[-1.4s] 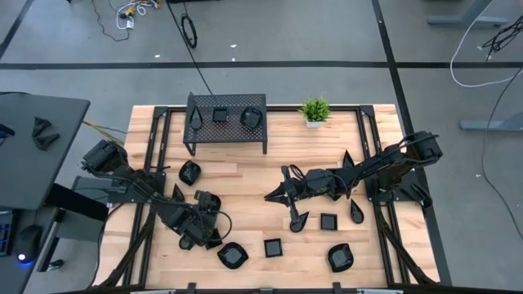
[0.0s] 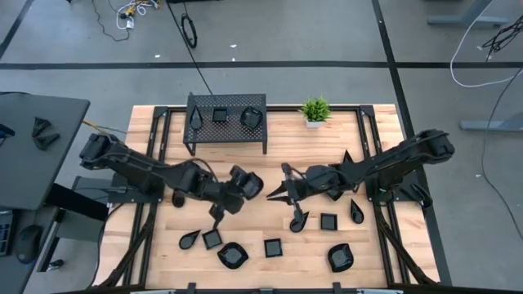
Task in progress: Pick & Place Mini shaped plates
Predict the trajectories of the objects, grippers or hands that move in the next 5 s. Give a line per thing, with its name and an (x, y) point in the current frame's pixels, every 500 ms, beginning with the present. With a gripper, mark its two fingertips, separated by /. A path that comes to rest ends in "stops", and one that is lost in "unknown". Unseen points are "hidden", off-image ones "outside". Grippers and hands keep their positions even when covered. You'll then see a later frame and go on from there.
black leaf-shaped plate: (251, 185) (254, 187) (256, 188) (259, 189) (260, 166) (261, 143) (253, 111) (253, 112) (252, 115) stops
robot's left gripper: (245, 195)/(245, 195) (248, 195)/(248, 195) (250, 195)/(249, 196) (254, 196)/(253, 199) (242, 191)/(240, 198) (249, 200)/(249, 204) (254, 191)/(254, 195) stops
robot's right gripper: (267, 199)/(266, 197) (260, 201)/(257, 192) (259, 201)/(258, 197) (261, 200)/(261, 200) (269, 201)/(269, 201) (267, 160)/(267, 160) (255, 125)/(255, 125) (255, 125)/(255, 125) (256, 126)/(256, 125) (259, 125)/(257, 120) (263, 114)/(263, 112)

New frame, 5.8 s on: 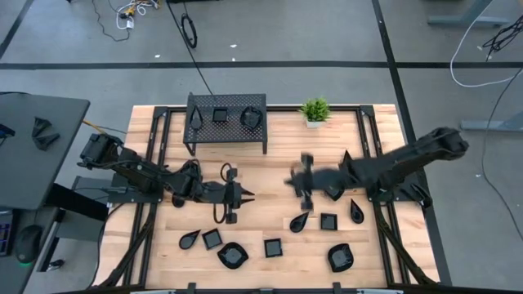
black square plate: (302, 189) (302, 189) (302, 189) (291, 196) (280, 204) (277, 206) (276, 206) (274, 211) (266, 207) (241, 172) (218, 134)
robot's left gripper: (254, 195)/(254, 200) (250, 202)/(250, 206) (250, 196)/(251, 200) (250, 196)/(251, 200) (260, 210)/(259, 216) (273, 210)/(269, 219) (272, 210)/(270, 215) (270, 215)/(270, 215) (267, 219)/(266, 219) (237, 172)/(237, 172) (220, 124)/(220, 124)
robot's right gripper: (284, 181)/(284, 181) (303, 208)/(303, 203) (308, 200)/(307, 193) (305, 194)/(305, 194) (287, 208)/(287, 207) (283, 211)/(283, 211) (283, 211)/(283, 211) (283, 211)/(283, 211) (282, 218)/(279, 210) stops

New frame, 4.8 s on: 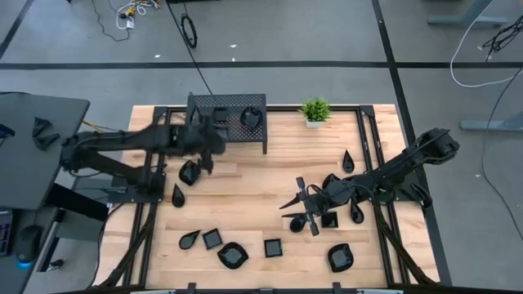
black square plate: (218, 137) (218, 129) (218, 121) (218, 114) stops
robot's left gripper: (222, 137)/(222, 137) (222, 118)/(222, 118) (221, 118)/(221, 118) (218, 111)/(219, 119) (211, 109)/(213, 114) (233, 163)/(233, 163) (228, 219)/(227, 224) (201, 222)/(203, 232) (182, 230)/(185, 238) (182, 232)/(184, 238) (186, 234)/(187, 237)

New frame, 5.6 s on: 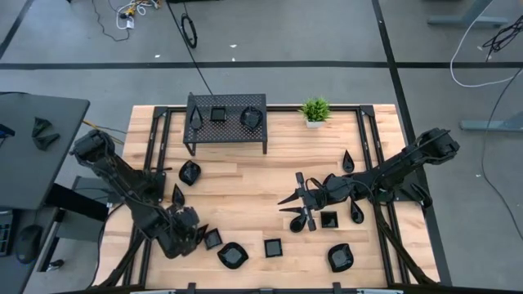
black teardrop plate: (199, 234) (197, 180) (197, 124) (196, 116) stops
robot's left gripper: (194, 231)/(194, 231) (202, 183)/(202, 183) (193, 122)/(193, 122) (194, 117)/(194, 118) (191, 113)/(191, 113) (190, 116)/(190, 116) (190, 116)/(191, 116) (187, 114)/(190, 116) (195, 122)/(196, 122) (192, 127)/(192, 127) (193, 126)/(193, 126)

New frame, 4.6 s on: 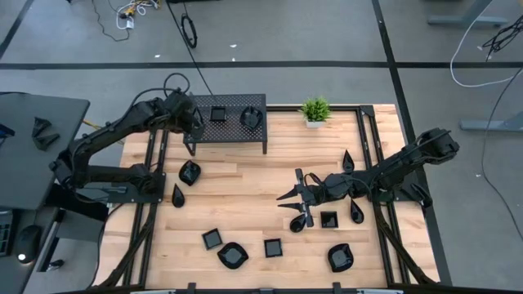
black square plate: (212, 238) (212, 238) (212, 238) (212, 238) (212, 238) (212, 238) (212, 238) (212, 238) (212, 238) (213, 236) (217, 227)
robot's left gripper: (191, 126)/(191, 126) (194, 125)/(194, 125) (196, 129)/(196, 130) (216, 172)/(216, 172) (212, 220)/(213, 222) (211, 247)/(211, 258) (213, 246)/(213, 253) (214, 244)/(215, 251) (214, 243)/(214, 249) (214, 244)/(214, 245) (216, 236)/(216, 236)

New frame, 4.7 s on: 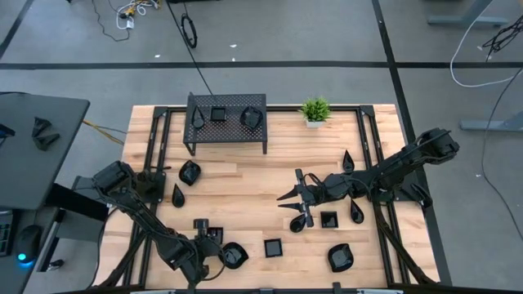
black square plate: (214, 235) (219, 215) (221, 172) (222, 133) (221, 123) (219, 113) stops
robot's left gripper: (214, 244)/(214, 244) (220, 223)/(220, 223) (220, 180)/(220, 180) (221, 136)/(221, 136) (221, 114)/(221, 114) (220, 116)/(220, 116) (219, 116)/(219, 117) (218, 112)/(218, 119) (223, 133)/(224, 137) (220, 119)/(220, 120) (224, 126)/(224, 126)

